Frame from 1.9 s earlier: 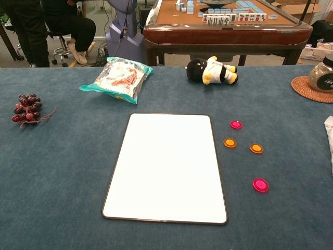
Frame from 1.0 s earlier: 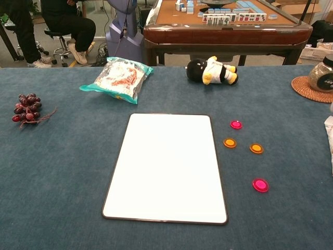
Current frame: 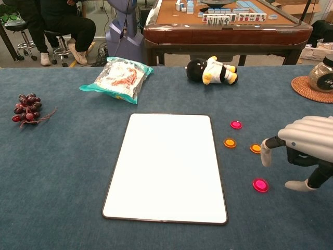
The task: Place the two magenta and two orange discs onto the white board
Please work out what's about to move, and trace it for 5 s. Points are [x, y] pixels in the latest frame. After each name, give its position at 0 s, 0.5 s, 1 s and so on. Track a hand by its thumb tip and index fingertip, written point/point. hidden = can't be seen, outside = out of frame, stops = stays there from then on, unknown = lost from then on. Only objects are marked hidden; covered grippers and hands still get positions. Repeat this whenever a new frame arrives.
magenta disc: [261, 185] [261, 185] [261, 185] [261, 185] [260, 184] [244, 177] [203, 171] [194, 180] stops
robot hand: [287, 185]/[267, 165] [282, 194]/[260, 171] [273, 195]/[254, 175] [269, 194]/[254, 177] [266, 193]/[254, 177] [250, 185]/[238, 169] [209, 180]/[198, 164] [207, 180]/[189, 159] [226, 135]/[213, 116] [238, 121]/[228, 104] [235, 124]/[229, 110]

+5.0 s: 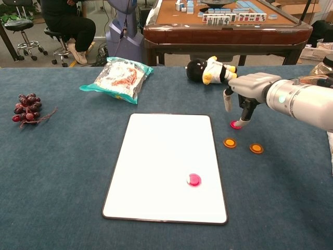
magenta disc: [236, 124] [236, 124] [235, 124] [235, 124] [234, 123] [216, 122] [191, 139] [172, 160] [165, 176] [164, 180] [164, 180]
robot hand: [235, 124]/[229, 110] [235, 129]/[229, 116] [236, 130]/[231, 118] [235, 130]/[231, 119] [234, 129]/[231, 118] [217, 130]/[211, 117] [194, 148]/[185, 134] [175, 169]/[165, 154] [170, 182]/[156, 164] [180, 171]/[163, 151] [221, 144]/[207, 125]

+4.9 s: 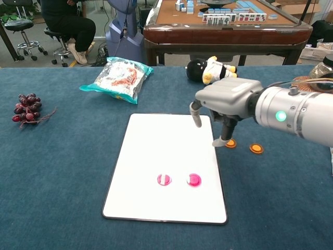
orange disc: [257, 148] [257, 148] [257, 148] [257, 148] [257, 148] [256, 148] [251, 141] [218, 134] [194, 131] [188, 139] [188, 139]
robot hand: [214, 144]/[199, 126] [250, 141]/[238, 124] [259, 149]/[246, 134] [260, 154]/[248, 139] [261, 156]/[249, 141] [260, 156]/[249, 143] [253, 149]/[245, 137] [219, 142]/[212, 130] [195, 139]/[189, 127] [195, 136]/[179, 116] [212, 127]/[198, 110]

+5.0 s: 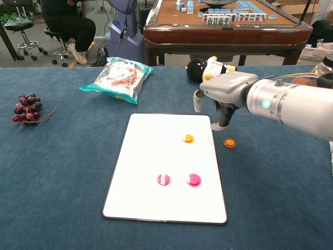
orange disc: [230, 143] [230, 143] [230, 143] [230, 143] [230, 143] [230, 143] [228, 141] [216, 132] [191, 122] [171, 128] [169, 141]
robot hand: [212, 127]/[198, 110] [234, 137]/[219, 122] [242, 147]/[226, 130] [238, 149]/[224, 133] [235, 150]/[223, 135] [233, 150]/[224, 138] [231, 147]/[224, 137] [219, 138]/[211, 128] [194, 128]/[186, 118] [173, 132]/[166, 120] [170, 138]/[158, 119]

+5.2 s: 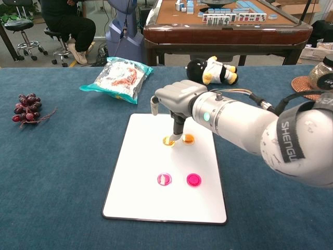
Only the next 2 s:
robot hand: [170, 139]/[155, 114] [196, 127]/[183, 108] [296, 101]/[280, 77] outside outside

